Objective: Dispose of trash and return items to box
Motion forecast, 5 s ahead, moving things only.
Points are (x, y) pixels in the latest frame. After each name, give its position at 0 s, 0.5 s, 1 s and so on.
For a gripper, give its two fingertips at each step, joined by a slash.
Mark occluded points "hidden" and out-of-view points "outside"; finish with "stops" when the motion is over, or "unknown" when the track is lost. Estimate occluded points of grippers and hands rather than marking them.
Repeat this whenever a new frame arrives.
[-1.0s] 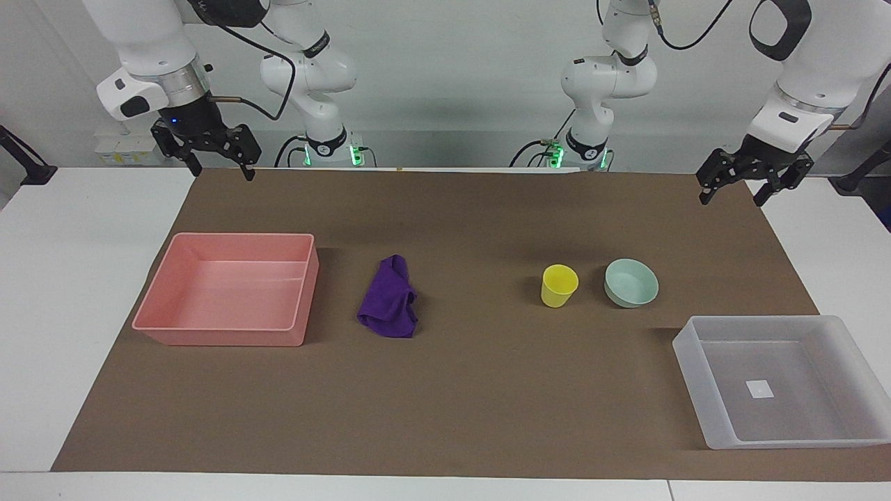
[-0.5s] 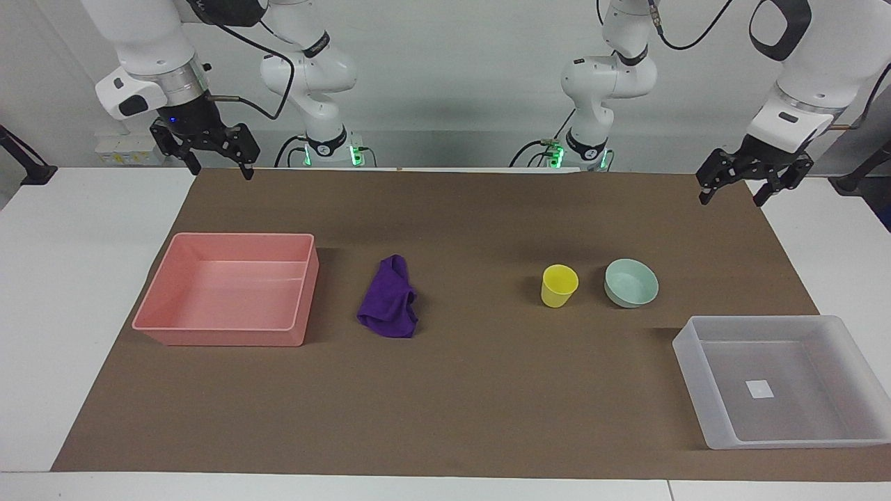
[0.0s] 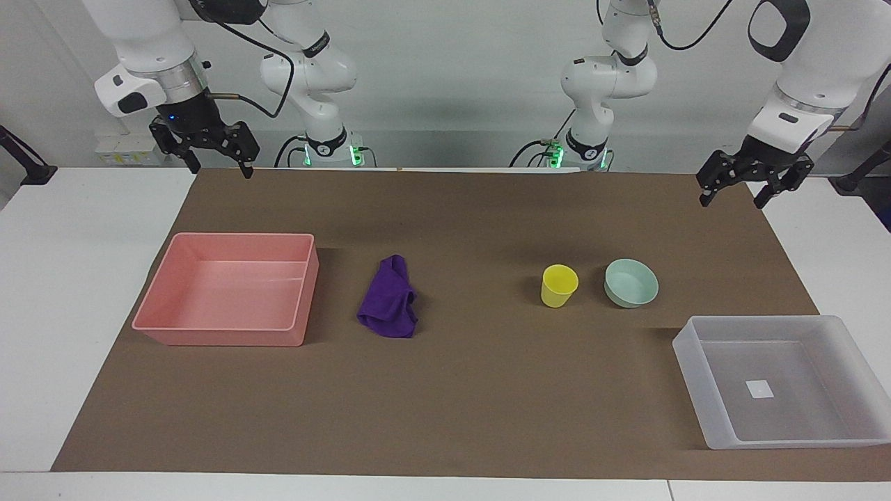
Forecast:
purple cloth: (388, 299) (388, 299) (388, 299) (388, 299) (388, 299) (388, 300) (388, 303) (388, 308) (391, 307) (344, 278) (264, 233)
pale green bowl: (631, 283) (631, 283) (631, 283) (631, 283) (629, 283) (636, 282) (677, 293) (744, 345) (758, 377) (755, 385) (753, 385)
robot's left gripper: (708, 203)/(758, 204) (693, 230)/(742, 231) (663, 262)/(705, 261) (640, 278)/(679, 277) (628, 285)/(660, 285) (649, 286)/(651, 286) (702, 289)/(703, 289) (777, 339)/(778, 339) (784, 384)/(785, 383) (776, 385)/(786, 384) (752, 356)/(799, 353)
robot's right gripper: (199, 170)/(248, 175) (198, 167)/(247, 172) (195, 163)/(244, 167) (195, 166)/(245, 170) (233, 211)/(283, 212) (337, 277)/(382, 276) (376, 314)/(417, 312) (382, 316)/(408, 315) (383, 299)/(384, 300) (335, 254)/(337, 254) (240, 191)/(241, 191)

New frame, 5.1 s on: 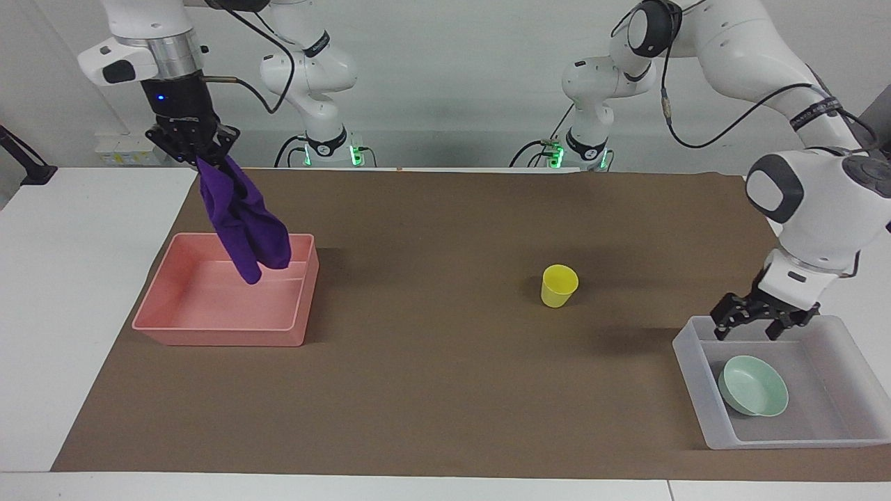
purple cloth: (241, 221) (225, 259) (241, 291) (242, 297) stops
yellow cup: (560, 285) (560, 285) (560, 285) (562, 286) (597, 290) (685, 311) (755, 351) (767, 377) (762, 381) stops
robot's left gripper: (723, 336)/(770, 336) (599, 294)/(642, 295) (566, 288)/(603, 291) (570, 294)/(576, 295) (613, 294)/(615, 294) (707, 313)/(709, 313) (778, 354)/(779, 353) (783, 378)/(785, 377) (776, 380)/(780, 379) (768, 371)/(803, 367) (697, 302)/(748, 306)
robot's right gripper: (210, 183)/(212, 183) (195, 227)/(196, 228) (224, 278)/(226, 278) (222, 291)/(243, 292) (205, 280)/(247, 284) (215, 238)/(260, 245) (189, 182)/(238, 190) (194, 182)/(242, 189) (205, 172)/(254, 178) stops

